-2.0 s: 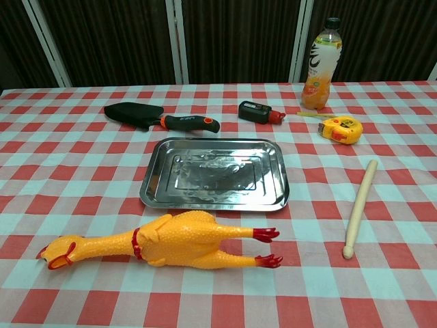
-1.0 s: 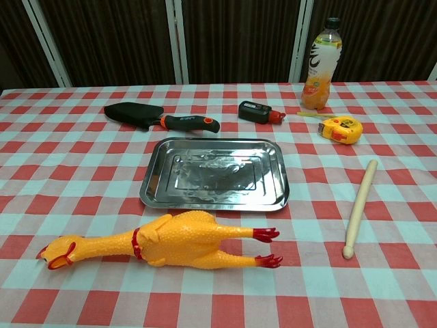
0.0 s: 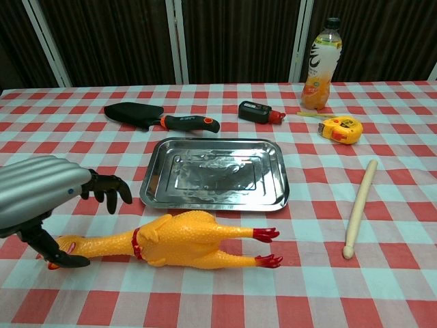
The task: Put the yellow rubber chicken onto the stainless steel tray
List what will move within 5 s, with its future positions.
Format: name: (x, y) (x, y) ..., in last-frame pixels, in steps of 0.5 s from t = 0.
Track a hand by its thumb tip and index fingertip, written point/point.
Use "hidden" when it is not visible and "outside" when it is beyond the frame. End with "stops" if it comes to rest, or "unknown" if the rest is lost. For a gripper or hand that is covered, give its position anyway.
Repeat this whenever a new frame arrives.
yellow rubber chicken: (168, 243) (168, 243) (171, 243) (181, 193) (215, 113) (258, 84) (311, 91) (344, 98) (350, 104) (345, 106) (343, 105)
left robot hand: (89, 262)/(130, 202) (117, 271)/(149, 221) (128, 251)/(147, 224) (136, 199)/(154, 175) (169, 111)/(189, 84) (213, 78)/(233, 47) (264, 85)/(281, 51) (296, 92)/(311, 64) (303, 99)/(317, 74) (300, 105)/(313, 80) (299, 102)/(310, 76)
right robot hand: outside outside outside outside (433, 123)/(401, 50) (412, 117)/(382, 47) (385, 125)/(355, 59) (375, 129)/(351, 65) (369, 130)/(363, 80) (363, 125)/(361, 81) (367, 131)/(359, 78)

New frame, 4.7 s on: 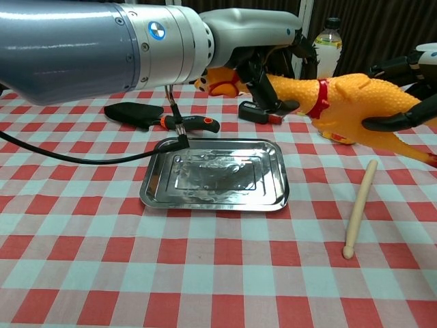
yellow rubber chicken: (343, 106) (342, 104) (345, 105) (348, 109) (350, 112) (346, 111) (347, 109) (355, 112) (357, 115) (352, 115) (326, 113)
left robot hand: (298, 105)/(311, 81) (299, 99)/(309, 73) (301, 99)/(307, 73) (303, 104)/(308, 81) (304, 104)/(307, 81) (301, 101)/(304, 77) (303, 101)/(306, 76) (309, 106)/(311, 82) (310, 111)/(311, 86) (306, 110)/(306, 85) (278, 109)/(277, 87)
right robot hand: (362, 123)/(361, 80) (372, 138)/(357, 76) (375, 139)/(360, 79) (371, 130)/(366, 83) (372, 134)/(367, 86) (381, 145)/(363, 85) (382, 144)/(362, 82) (374, 137)/(367, 84) (378, 139)/(370, 88) (401, 155)/(369, 85) outside

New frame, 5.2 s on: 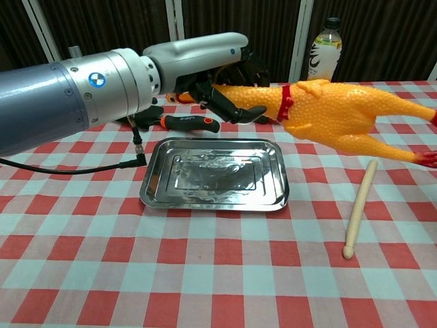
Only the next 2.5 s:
yellow rubber chicken: (315, 113) (255, 132) (223, 149) (225, 161) (225, 165) (225, 165)
left robot hand: (266, 109)/(265, 87) (216, 132)/(215, 112) (189, 152)/(188, 133) (191, 166)/(200, 127) (166, 147)/(178, 94) outside

